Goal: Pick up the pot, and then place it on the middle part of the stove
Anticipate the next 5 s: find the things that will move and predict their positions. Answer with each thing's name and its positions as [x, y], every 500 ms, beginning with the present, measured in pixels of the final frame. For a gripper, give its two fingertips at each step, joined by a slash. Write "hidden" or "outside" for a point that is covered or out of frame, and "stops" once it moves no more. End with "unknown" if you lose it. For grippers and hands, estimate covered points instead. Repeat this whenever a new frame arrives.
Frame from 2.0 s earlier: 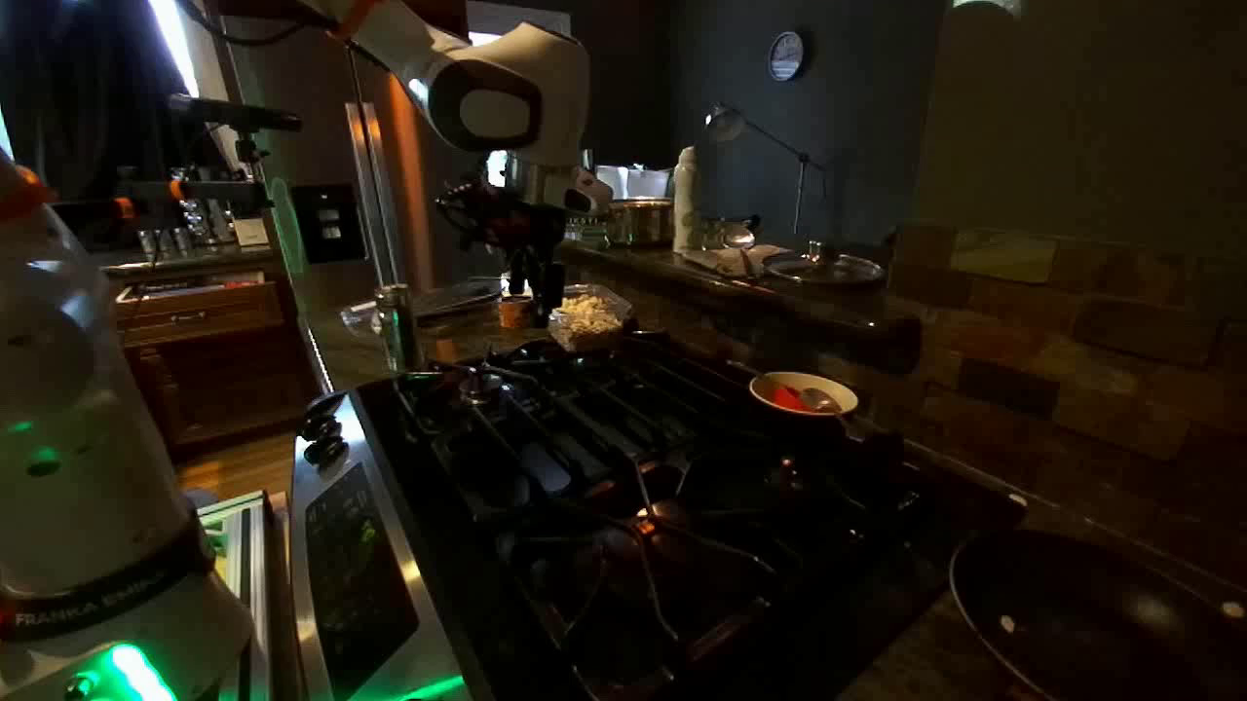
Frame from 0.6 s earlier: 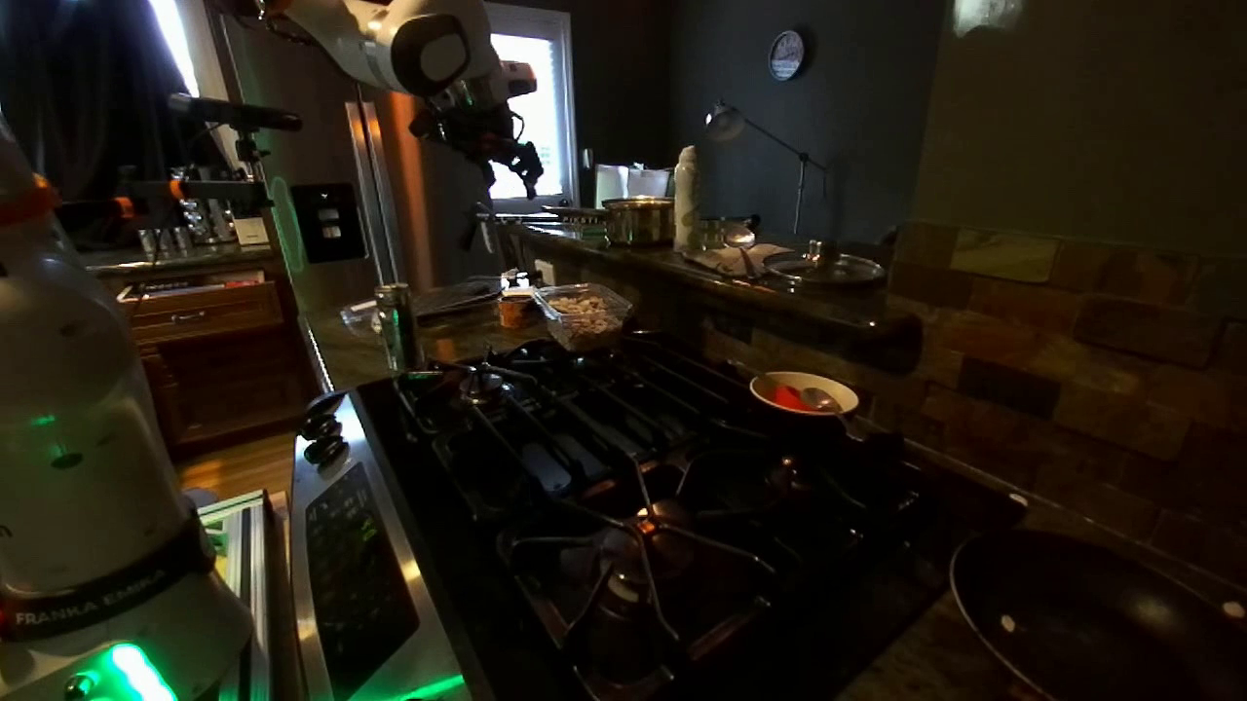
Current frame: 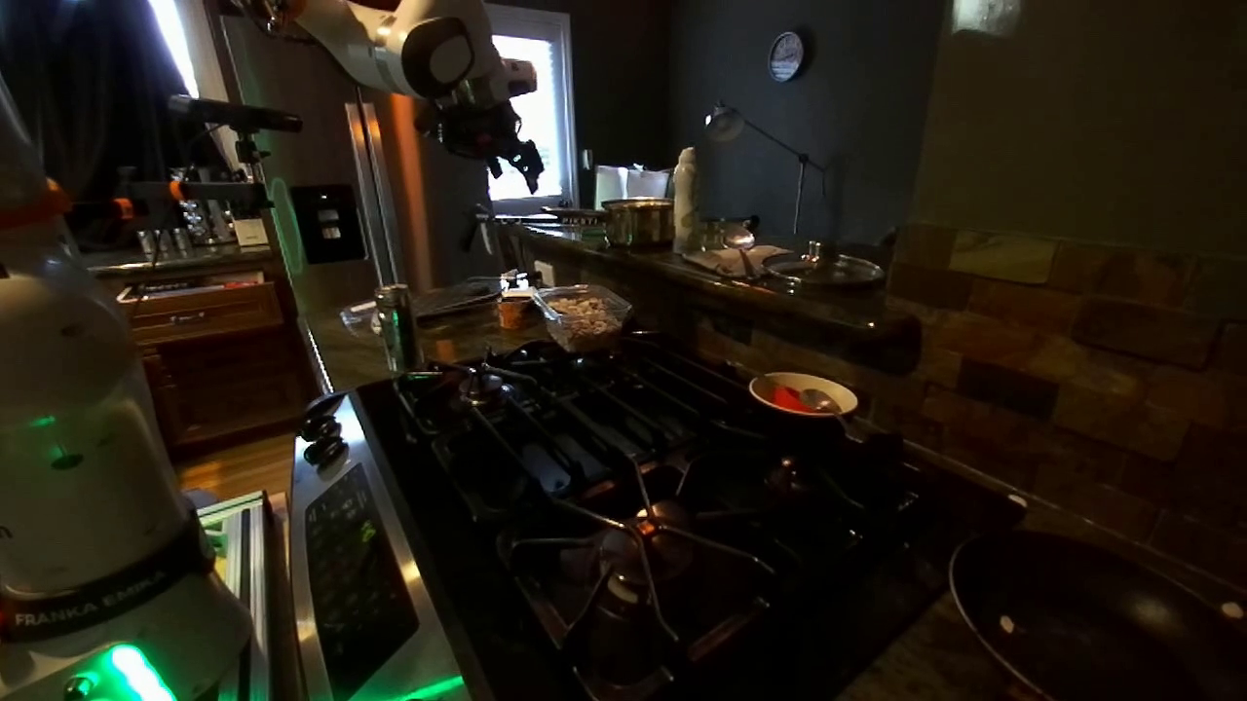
gripper: [536, 189]/[501, 176] [557, 154]/[528, 143] [552, 97]/[525, 106] [553, 89]/[528, 102] [572, 102]/[546, 126] [602, 146]/[575, 174] [602, 162]/[575, 185] [592, 186]/[566, 201] [590, 169]/[569, 179] [593, 192]/[572, 199] [596, 200]/[574, 200]

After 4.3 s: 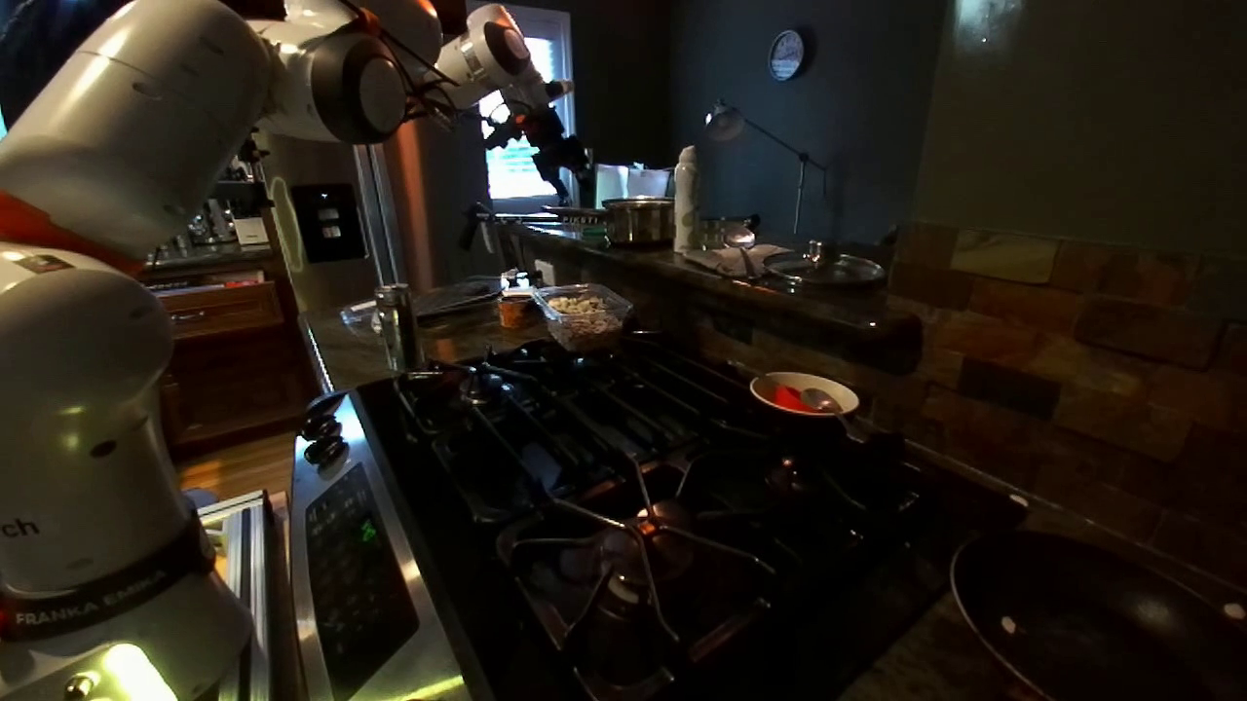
steel pot with handle: [637, 220] [637, 220] [637, 220] [637, 220] [640, 220] [641, 220] [641, 220] [643, 214] [645, 207] [646, 176] [647, 141]
gripper: [590, 188]/[568, 195] [593, 193]/[572, 198] [602, 214]/[579, 212] [595, 220]/[577, 218] [605, 221]/[597, 220] [610, 225]/[592, 226] [612, 225]/[601, 225] [609, 229]/[607, 229] [611, 206]/[609, 206] [613, 184]/[611, 183] [622, 141]/[619, 141]

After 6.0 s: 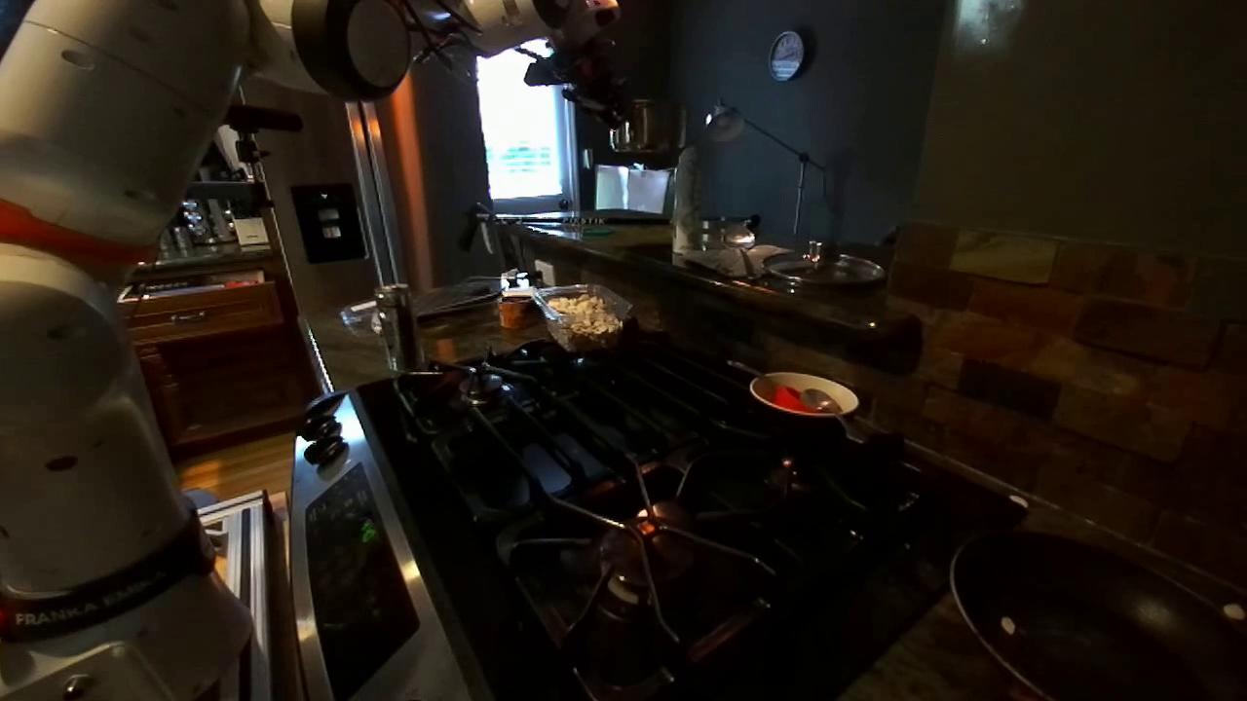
steel pot with handle: [645, 127] [695, 126] [717, 111] [730, 108] [743, 106] [743, 109] [756, 129] [765, 167] [746, 195] [716, 216] [686, 238]
white spray bottle: [686, 201] [696, 203] [723, 240] stops
gripper: [622, 128]/[619, 128] [668, 123]/[665, 122] [688, 107]/[684, 106] [693, 96]/[689, 95] [714, 101]/[709, 100] [706, 107]/[701, 106] [716, 129]/[710, 128] [736, 172]/[728, 171] [653, 175]/[646, 173] [658, 189]/[651, 187] [626, 255]/[619, 253]

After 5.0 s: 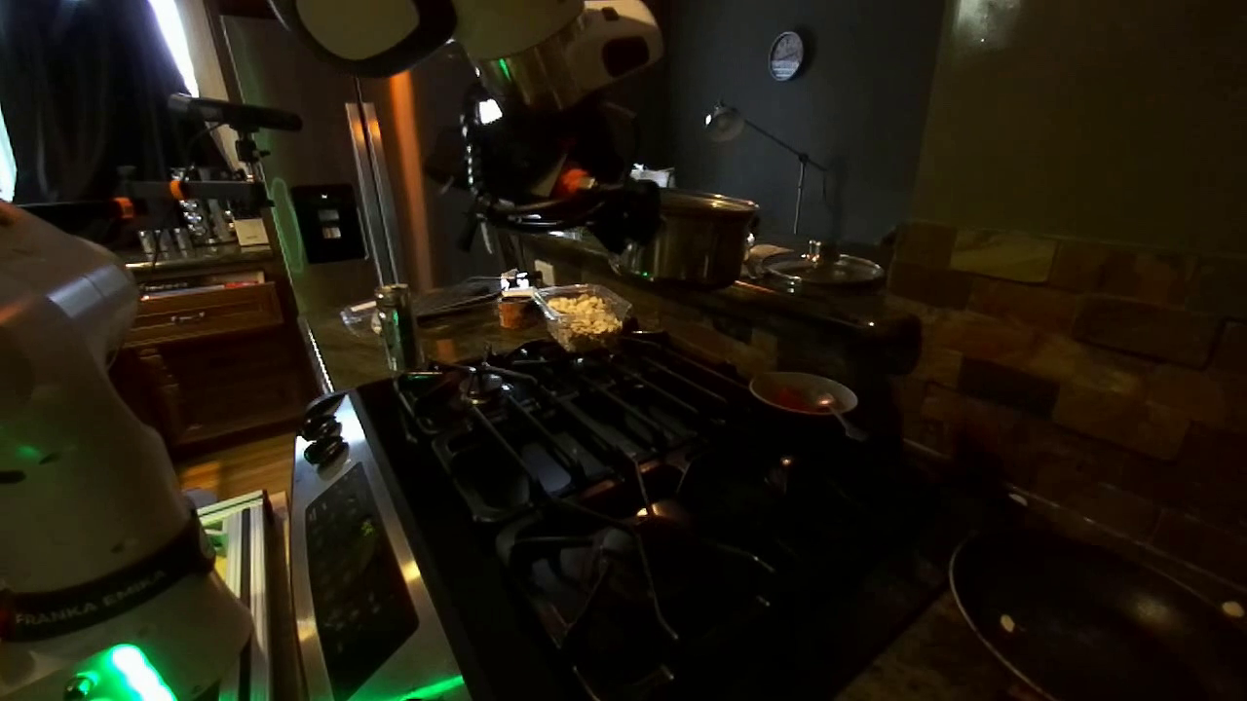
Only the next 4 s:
steel pot with handle: [686, 238] [671, 253] [663, 285] [662, 308] [660, 319] [655, 332] [653, 342] stops
gripper: [626, 255]/[619, 253] [604, 278]/[598, 277] [619, 308]/[613, 307] [610, 332]/[604, 330] [615, 347]/[609, 345] [610, 365]/[604, 363] [609, 380]/[602, 378] [627, 386]/[585, 377] [633, 371]/[566, 354]

